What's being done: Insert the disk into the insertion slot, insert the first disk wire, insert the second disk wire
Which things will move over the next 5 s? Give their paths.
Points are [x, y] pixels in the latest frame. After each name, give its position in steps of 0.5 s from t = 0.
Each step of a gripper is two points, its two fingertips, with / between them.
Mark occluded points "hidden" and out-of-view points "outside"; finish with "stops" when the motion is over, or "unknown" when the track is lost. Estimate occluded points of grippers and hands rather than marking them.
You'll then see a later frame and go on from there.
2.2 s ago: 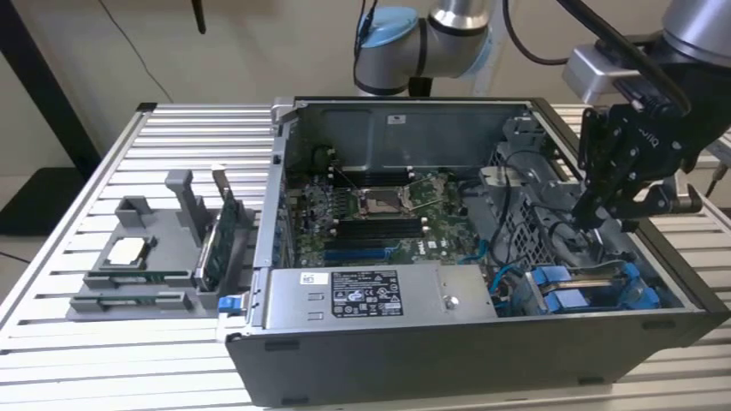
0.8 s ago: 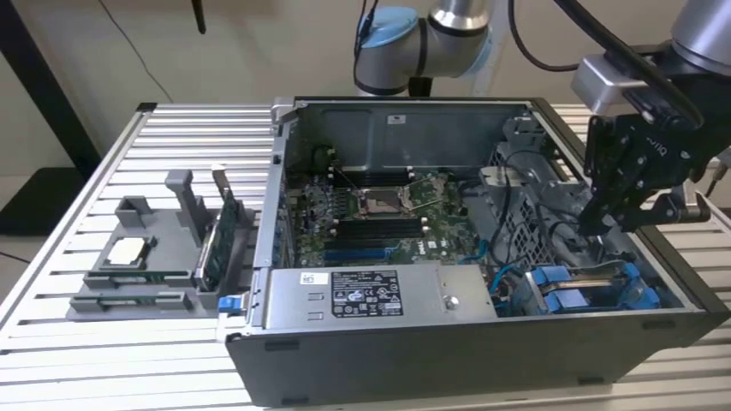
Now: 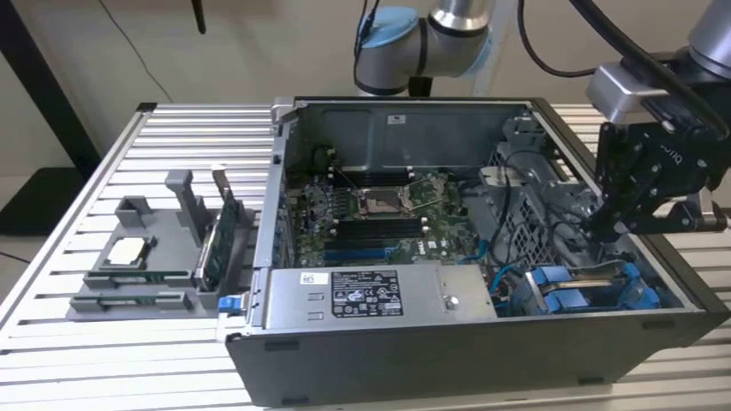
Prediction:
black disk cable connector: [594, 233] [597, 236] [600, 237] [600, 237] [600, 239] [600, 241] [600, 242] [599, 245] [598, 247] stops
gripper: [601, 230]/[606, 237] [605, 233]/[610, 240] [606, 234]/[611, 241] [606, 234]/[611, 241] [606, 236]/[612, 243] [607, 237]/[612, 244] [606, 238]/[611, 246] [605, 241]/[610, 249] [606, 245]/[611, 252] [604, 248]/[609, 256] [606, 251]/[610, 258]

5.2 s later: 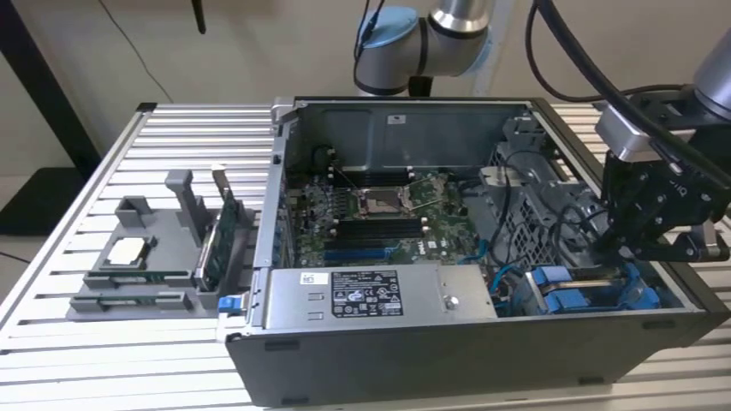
black disk cable connector: [597, 252] [597, 254] [597, 255] [596, 257] [596, 258] [595, 260] [596, 259] [600, 254] [610, 246] [615, 240] [615, 236]
gripper: [606, 252]/[611, 259] [607, 254]/[612, 261] [606, 256]/[611, 263] [605, 258]/[610, 265] [604, 260]/[609, 267] [602, 262]/[607, 270] [603, 256]/[611, 270] [609, 248]/[618, 262] [615, 240]/[624, 254] [620, 233]/[630, 247] [620, 230]/[629, 244]

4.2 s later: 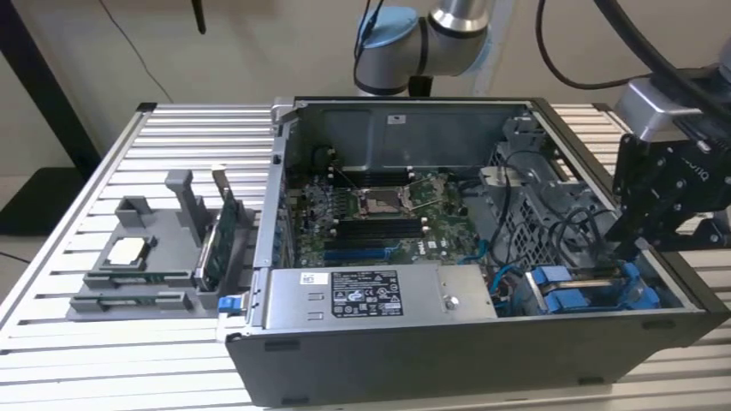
black disk cable connector: [614, 243] [615, 239] [615, 234] [616, 229] [615, 226] [614, 222] [615, 219] [618, 219] [621, 218] stops
gripper: [617, 237]/[627, 251] [620, 232]/[630, 246] [619, 229]/[629, 243] [617, 225]/[626, 238] [615, 220]/[625, 233] [616, 217]/[625, 230] [614, 212]/[623, 225] [618, 211]/[628, 223] [625, 211]/[634, 223] [627, 212]/[635, 223] [630, 216]/[633, 221]

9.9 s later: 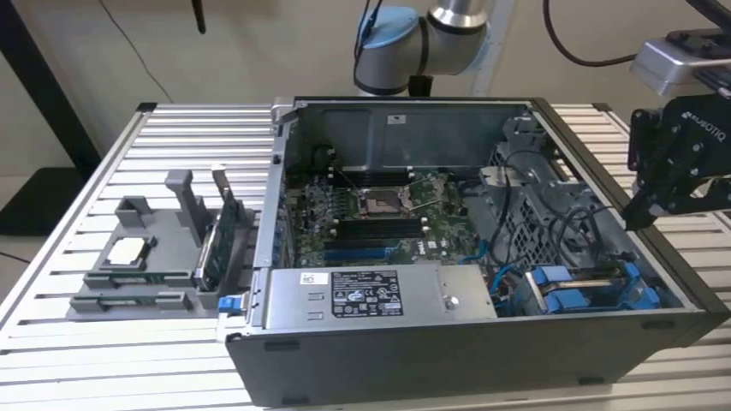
black disk cable connector: [629, 218] [618, 219] [608, 219] [597, 220] [586, 220] [585, 224] [584, 228] [584, 232] [581, 234] [579, 237] [576, 240]
gripper: [634, 217]/[638, 222] [627, 215]/[631, 220] [614, 216]/[618, 220] [600, 216]/[603, 221] [593, 217]/[596, 221] [591, 222]/[594, 226] [590, 227]/[594, 231] [590, 231]/[593, 235] [589, 235]/[592, 239] [587, 239]/[590, 244] [585, 240]/[588, 245]

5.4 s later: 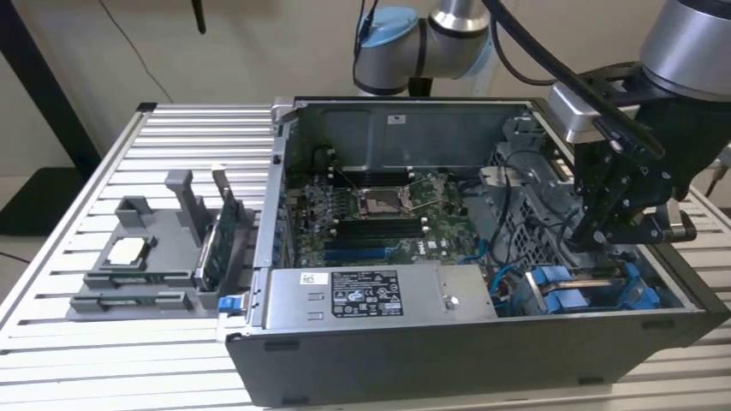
black disk cable connector: [574, 242] [575, 243] [576, 245] [576, 246] [579, 248] [581, 249] [583, 250] [584, 253] [586, 255] stops
gripper: [585, 241]/[588, 245] [585, 240]/[588, 245] [584, 240]/[587, 244] [584, 242]/[587, 247] [588, 247]/[591, 251] [590, 249]/[593, 253] [593, 251]/[595, 255] [592, 253]/[595, 258] [592, 257]/[594, 261] stops

